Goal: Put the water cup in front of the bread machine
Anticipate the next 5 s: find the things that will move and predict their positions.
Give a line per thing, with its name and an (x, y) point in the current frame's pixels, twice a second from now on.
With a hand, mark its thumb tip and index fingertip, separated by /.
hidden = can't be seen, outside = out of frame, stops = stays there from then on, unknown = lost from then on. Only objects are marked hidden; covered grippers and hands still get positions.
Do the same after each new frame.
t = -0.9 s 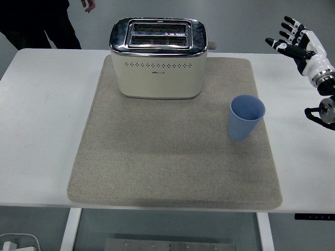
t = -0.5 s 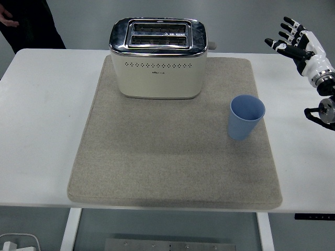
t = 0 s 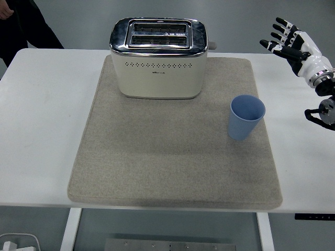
blue plastic cup: (245, 116) (245, 116) (245, 116) (245, 116) (245, 116) (245, 116) (243, 116) (235, 114) (229, 109) (222, 95) (174, 96)
black and white robot hand: (260, 42)/(276, 19) (257, 41)/(273, 18) (269, 63)/(281, 35) (289, 94)/(297, 62) (282, 129)/(282, 93) (260, 134)/(258, 97) (242, 134)/(243, 98) (228, 130)/(227, 97) (221, 123)/(220, 92) (212, 105)/(214, 77) (163, 105)/(166, 78)

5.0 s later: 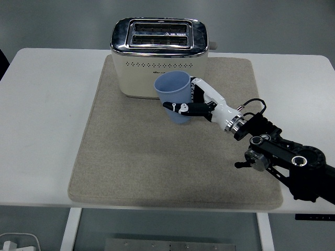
blue plastic cup: (175, 96) (166, 96) (160, 96) (162, 95) (160, 94) (161, 96) (160, 102) (166, 105) stops
black and white robot hand: (163, 105)/(166, 78) (153, 104)/(157, 78) (148, 105)/(151, 79) (149, 104)/(152, 78) (148, 103)/(151, 77) (148, 107)/(150, 78) (149, 109)/(153, 77) (159, 108)/(164, 74) (175, 103)/(178, 67) (218, 94)/(224, 61) (253, 63)/(270, 40)

